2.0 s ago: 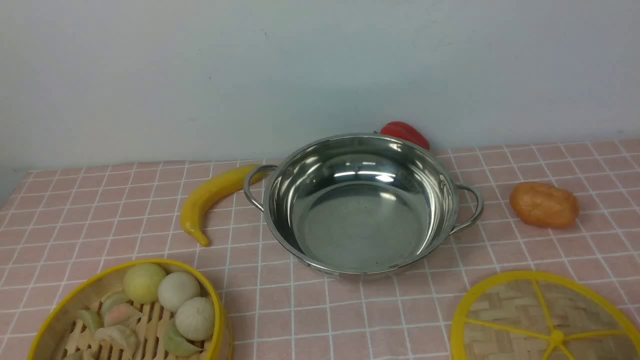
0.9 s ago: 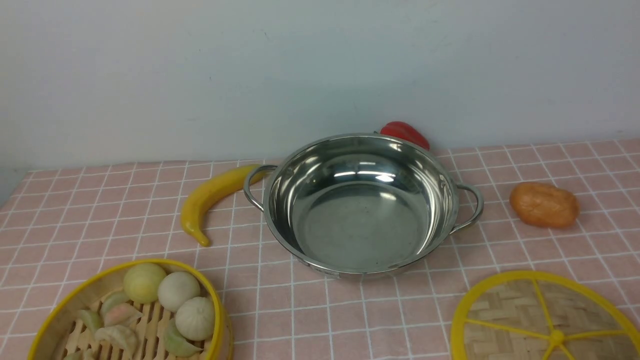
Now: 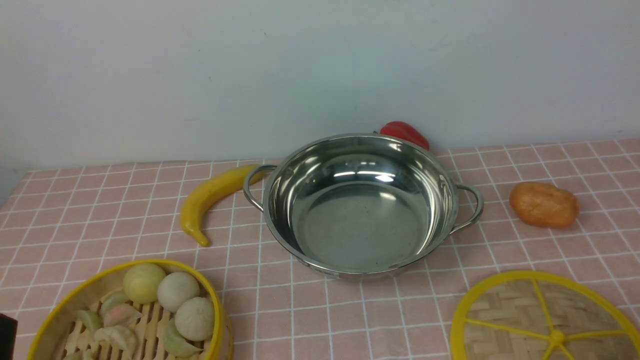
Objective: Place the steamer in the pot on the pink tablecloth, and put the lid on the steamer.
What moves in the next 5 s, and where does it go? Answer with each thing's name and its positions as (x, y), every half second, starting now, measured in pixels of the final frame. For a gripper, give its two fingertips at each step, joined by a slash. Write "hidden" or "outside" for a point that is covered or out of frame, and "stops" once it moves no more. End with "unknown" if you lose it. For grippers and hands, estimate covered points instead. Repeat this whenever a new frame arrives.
yellow-rimmed bamboo steamer with dumplings: (128, 337) (128, 337) (128, 337) (128, 337) (128, 337) (128, 337) (123, 336) (172, 289) (261, 211) (338, 153) (369, 173)
robot's left gripper: outside/(2, 321) outside outside outside outside outside outside (139, 330)/(142, 333) (237, 215)/(238, 220) (327, 224)/(327, 228) (351, 239)/(351, 244)

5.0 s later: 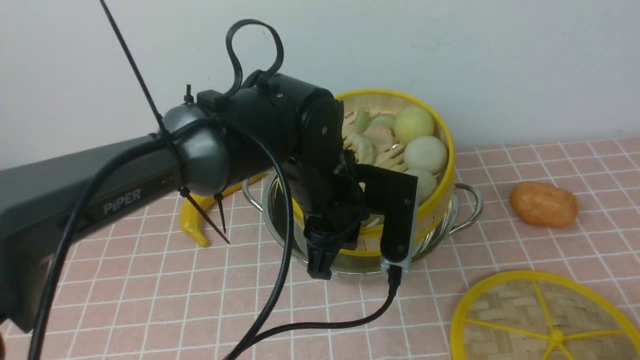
yellow-rimmed bamboo steamer with dumplings: (369, 173) (354, 181) (360, 195) (360, 202) (355, 207) stops
robot's left gripper: (351, 239)/(351, 244) (349, 245)/(348, 249) (354, 260)/(354, 263) (353, 256)/(352, 265) (340, 235)/(340, 262) (327, 216)/(331, 251) (249, 114)/(253, 122) (180, 33)/(180, 33) (107, 124)/(112, 126) outside/(3, 328) outside

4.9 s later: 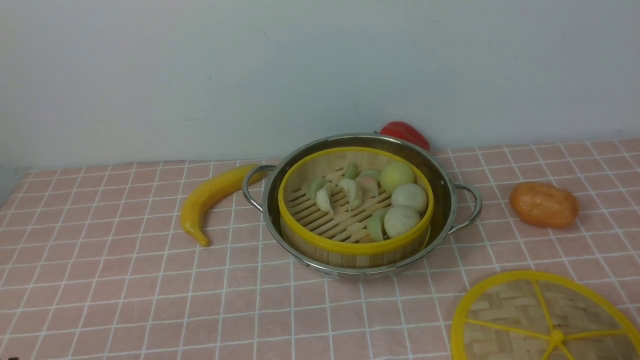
woven bamboo lid with yellow spokes: (553, 345) (553, 345) (553, 345) (553, 345) (553, 345) (553, 345) (553, 345) (553, 345) (562, 325) (574, 299) (464, 202)
robot's right gripper: outside outside outside outside outside outside (565, 325)/(585, 316) (558, 329)/(578, 321) (554, 348)/(569, 341) (583, 294)/(597, 288) (496, 181)/(505, 174)

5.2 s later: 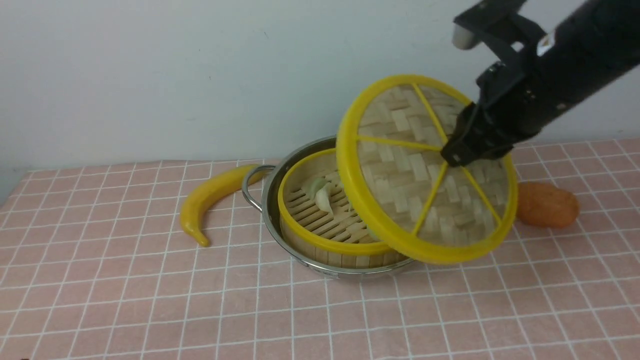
woven bamboo lid with yellow spokes: (427, 169) (369, 170) (365, 164) (365, 150) (363, 152) (363, 164) (365, 165) (358, 170) (359, 167) (361, 168) (358, 173)
robot's right gripper: (450, 155)/(459, 148) (379, 156)/(386, 149) (376, 153)/(383, 145) (374, 153)/(381, 146) (386, 137)/(393, 129) (375, 153)/(383, 146) (381, 150)/(388, 143) (368, 152)/(375, 145) (366, 143)/(373, 136) (373, 164)/(379, 156) (365, 159)/(372, 152)

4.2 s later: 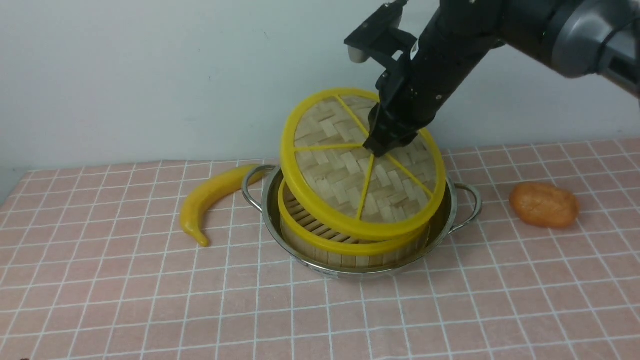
woven bamboo lid with yellow spokes: (363, 165) (359, 170) (356, 175) (354, 178) (361, 172) (353, 169) (357, 166) (359, 180) (358, 188) (356, 190) (356, 196)
robot's right gripper: (375, 148)/(382, 141) (367, 159)/(374, 152) (360, 159)/(367, 152) (359, 165)/(365, 158) (372, 149)/(379, 142) (364, 156)/(371, 149) (362, 152)/(369, 145) (368, 175)/(374, 168) (362, 168)/(369, 161) (355, 170)/(361, 163) (352, 176)/(359, 169)

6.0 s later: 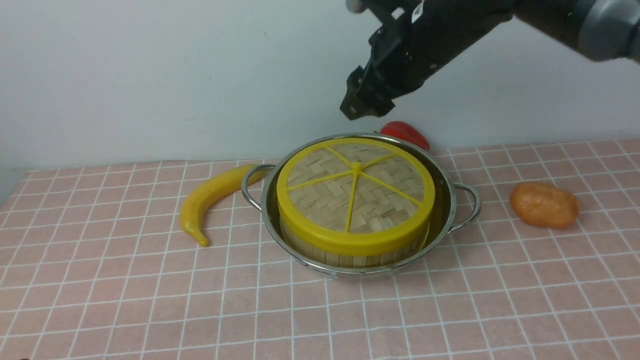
robot's right gripper: (349, 109)/(371, 90) (381, 40)/(381, 40) (349, 37)/(350, 36) (491, 118)/(496, 115) outside outside outside stops

